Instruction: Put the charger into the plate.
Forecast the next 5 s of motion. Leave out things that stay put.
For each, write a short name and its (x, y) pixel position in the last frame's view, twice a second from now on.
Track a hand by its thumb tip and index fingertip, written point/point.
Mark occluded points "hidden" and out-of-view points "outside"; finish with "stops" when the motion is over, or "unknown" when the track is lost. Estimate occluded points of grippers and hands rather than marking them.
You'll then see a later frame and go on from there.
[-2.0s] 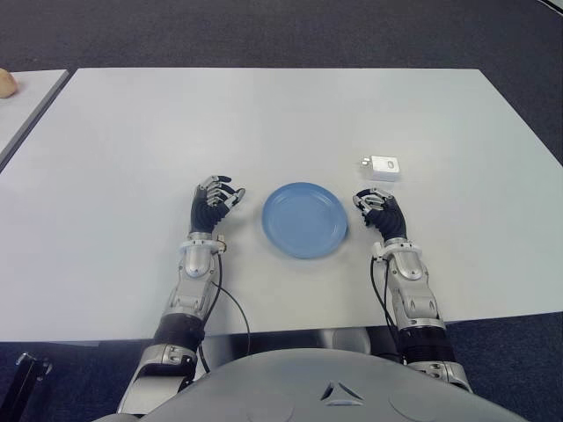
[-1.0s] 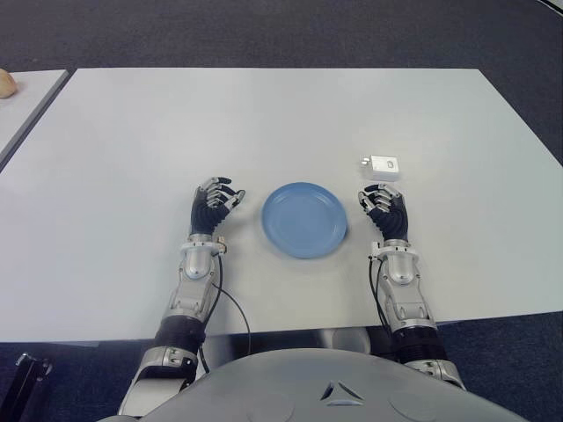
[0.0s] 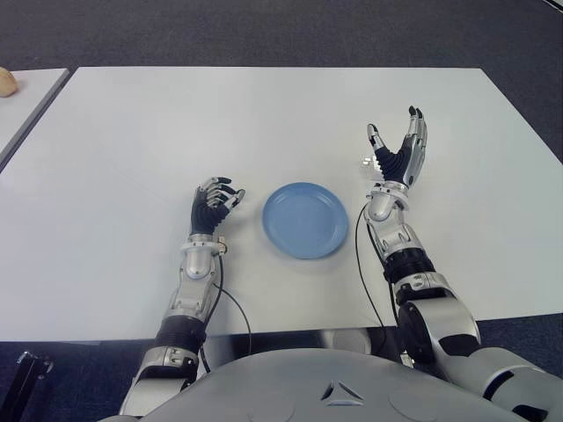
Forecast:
white charger: (384, 168) (384, 168) (384, 168) (384, 168) (385, 170) (387, 171) (386, 175) (385, 179) stops
left robot hand: (243, 191)/(230, 181) (243, 191)/(230, 181) (242, 188)/(230, 178) (242, 188)/(229, 178) (241, 186)/(229, 177) (241, 186)/(228, 176) (239, 184)/(225, 175) (236, 183)/(223, 174) (234, 183)/(222, 174) (233, 184)/(220, 175) (229, 183)/(217, 176)
right robot hand: (370, 125)/(412, 107) (372, 120)/(407, 113) (369, 133)/(399, 133) (365, 150)/(391, 151) (367, 154)/(392, 154) (368, 158)/(392, 157) (362, 169)/(394, 162) (356, 179)/(396, 166) stops

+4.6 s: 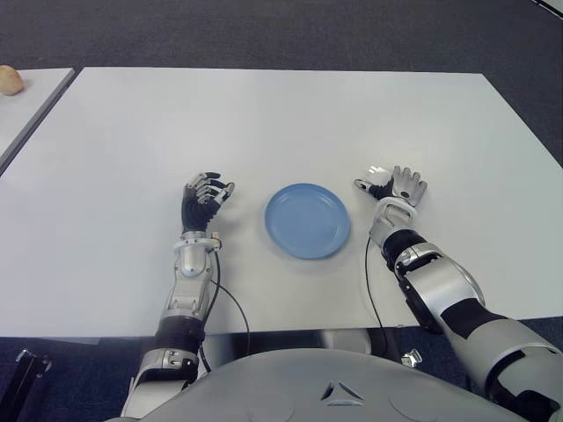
white charger: (385, 180) (385, 180) (385, 180) (388, 180) (399, 181) (406, 183) (409, 184) (410, 186) (406, 188) (386, 171) (353, 167)
left robot hand: (232, 184)/(220, 176) (229, 183)/(216, 176) (225, 183)/(213, 176) (223, 182)/(211, 177) (220, 182)/(209, 177) (217, 182)/(205, 177) (215, 182)/(203, 176) (215, 181)/(202, 176) (210, 182)/(199, 178) (215, 181)/(202, 176) (215, 182)/(203, 177)
right robot hand: (355, 182)/(397, 167) (355, 182)/(397, 167) (355, 182)/(397, 166) (360, 183)/(401, 168) (371, 184)/(410, 169) (378, 185)/(417, 171) (381, 186)/(419, 172) (381, 188)/(418, 173) (377, 191)/(413, 176) (355, 175)/(391, 154) (322, 176)/(353, 148)

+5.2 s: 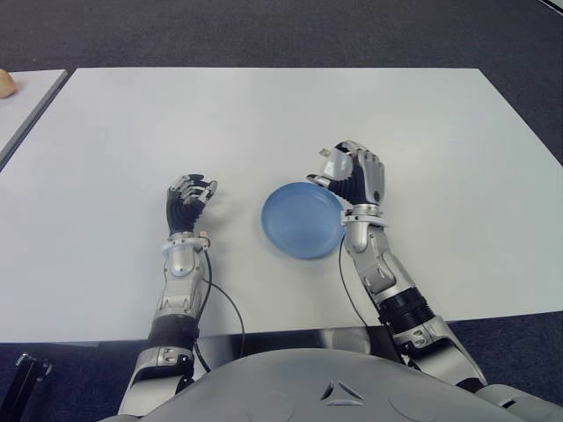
white charger: (338, 165) (301, 188) (291, 207) (295, 211) (298, 215) (302, 217) (305, 220) (307, 222) stops
right robot hand: (308, 177)/(337, 146) (277, 207)/(295, 171) (271, 227)/(285, 188) (276, 231)/(286, 191) (281, 236)/(287, 193) (282, 233)/(287, 188) (281, 229)/(287, 181) (284, 223)/(293, 174) (301, 209)/(318, 164) (318, 196)/(344, 153) (335, 184)/(365, 149)

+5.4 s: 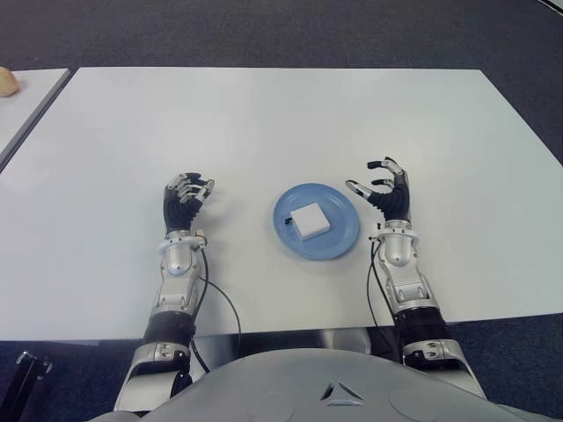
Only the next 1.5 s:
right robot hand: (347, 183)/(368, 165) (355, 187)/(367, 177) (352, 195)/(362, 186) (352, 198)/(362, 190)

